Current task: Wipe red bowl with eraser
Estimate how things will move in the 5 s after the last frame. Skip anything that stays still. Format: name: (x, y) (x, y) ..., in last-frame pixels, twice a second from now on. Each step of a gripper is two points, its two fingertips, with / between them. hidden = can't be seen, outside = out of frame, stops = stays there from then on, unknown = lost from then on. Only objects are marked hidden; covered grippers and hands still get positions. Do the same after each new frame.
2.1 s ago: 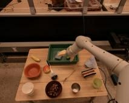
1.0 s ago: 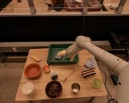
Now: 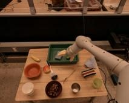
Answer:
robot's right gripper: (69, 60)/(58, 56) (72, 60)/(61, 54) (81, 60)/(70, 50) (84, 58)/(74, 47) (84, 60)/(73, 51) (83, 68)/(73, 60) (87, 71)/(78, 61) (88, 74)/(80, 63) (88, 79)/(80, 69) (85, 77)/(82, 73) (84, 71)/(82, 69)

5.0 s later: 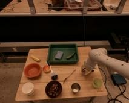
striped eraser: (88, 71) (83, 63) (75, 56) (68, 57) (64, 57) (54, 57) (38, 57) (33, 59) (31, 61) (31, 63) (33, 65)
robot's right gripper: (84, 71)/(82, 69) (81, 61)/(80, 60) (72, 57)/(70, 55) (65, 61)/(63, 59) (64, 61)/(62, 60) (56, 60)/(54, 58) (40, 60)/(37, 59) (30, 65)/(27, 64) (29, 66)/(27, 66) (30, 66)/(27, 66) (33, 68)/(30, 68)

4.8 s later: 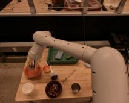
striped eraser: (32, 63) (35, 67) (34, 70) (34, 68) (35, 66) (35, 67) (37, 70) (40, 70) (37, 64) (32, 64) (33, 69)
red bowl: (33, 71) (33, 71) (33, 71) (34, 70) (34, 70) (35, 70) (35, 69) (35, 69) stops
robot's right gripper: (31, 67)/(29, 66) (34, 70)/(32, 70) (34, 73)/(31, 73) (38, 73)/(35, 73) (37, 68)/(35, 68) (30, 69)/(27, 69) (34, 73)/(31, 73) (40, 73)/(38, 73) (37, 66)/(35, 66) (31, 67)/(29, 67) (33, 72)/(30, 72)

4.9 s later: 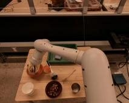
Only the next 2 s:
striped eraser: (32, 69) (36, 71) (37, 69) (34, 69) (29, 70)
robot's right gripper: (32, 71)/(30, 71) (36, 74)/(33, 74) (39, 72)/(36, 71) (31, 71)/(29, 71) (30, 73)/(28, 73)

